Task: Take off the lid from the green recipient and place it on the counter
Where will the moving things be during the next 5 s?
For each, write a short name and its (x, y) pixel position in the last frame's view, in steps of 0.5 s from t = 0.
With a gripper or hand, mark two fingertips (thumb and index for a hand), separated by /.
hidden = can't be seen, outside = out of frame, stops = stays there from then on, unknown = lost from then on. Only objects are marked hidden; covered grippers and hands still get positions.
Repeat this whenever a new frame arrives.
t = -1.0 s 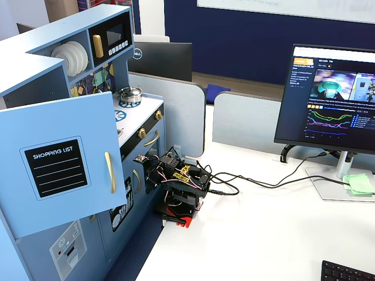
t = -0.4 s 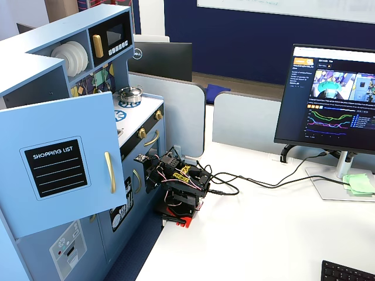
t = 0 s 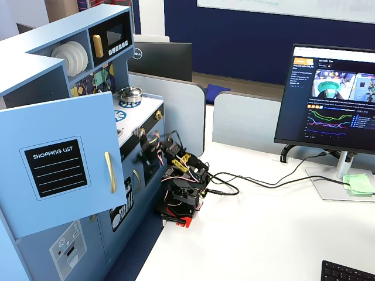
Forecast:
green lid: hidden hidden hidden hidden hidden hidden hidden (109, 94) (114, 104) (120, 115) (120, 118)
black robot gripper: (132, 162)/(138, 166) (110, 119)/(110, 126) (104, 115)/(104, 125) (103, 116)/(103, 125) (102, 117)/(103, 125) (103, 120)/(103, 124) (105, 107)/(105, 111) (117, 95)/(117, 100) (120, 106)/(120, 109) (124, 116)/(124, 119) (125, 119)/(122, 125)
human hand: outside outside outside outside (372, 248)/(371, 211) outside outside outside outside (358, 247)/(353, 222) outside

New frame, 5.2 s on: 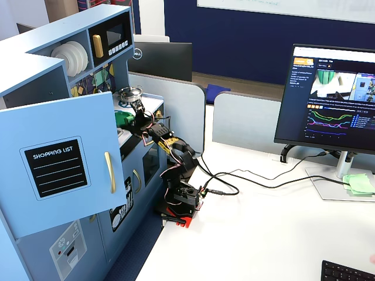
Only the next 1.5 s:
black robot gripper: (125, 119)/(121, 127) (132, 144)/(130, 149) (139, 168)/(139, 172) (146, 193)/(148, 194)

